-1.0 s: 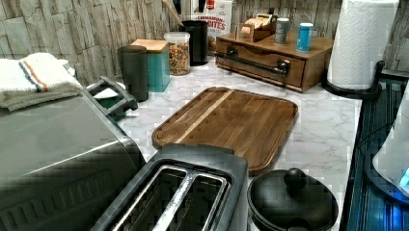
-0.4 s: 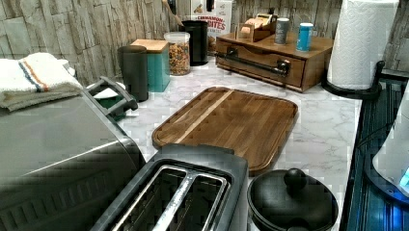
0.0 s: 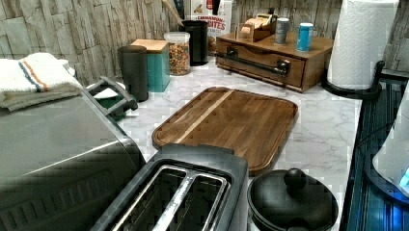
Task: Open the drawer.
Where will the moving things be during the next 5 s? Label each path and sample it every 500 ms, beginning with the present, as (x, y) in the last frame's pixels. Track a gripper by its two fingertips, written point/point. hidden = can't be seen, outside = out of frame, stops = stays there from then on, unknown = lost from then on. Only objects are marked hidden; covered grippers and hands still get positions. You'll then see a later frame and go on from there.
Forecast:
black robot gripper: (181, 19)/(215, 15) (193, 23)/(222, 18) (205, 27)/(229, 21) (214, 34)/(235, 27) (222, 43)/(240, 34) (229, 53)/(249, 42) (232, 62)/(252, 51) (235, 71)/(254, 60) (234, 76)/(254, 65) (233, 81)/(253, 69) (229, 82)/(250, 70)

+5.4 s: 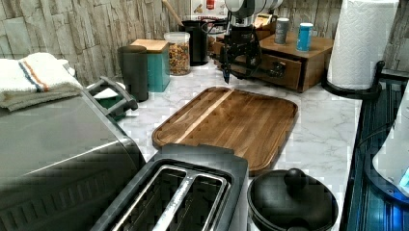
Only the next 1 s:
wooden drawer with black pipe handle: (267, 59) (256, 64) (242, 71)
black robot gripper: (227, 84)/(248, 71) (211, 91)/(235, 77) (192, 101)/(217, 87)

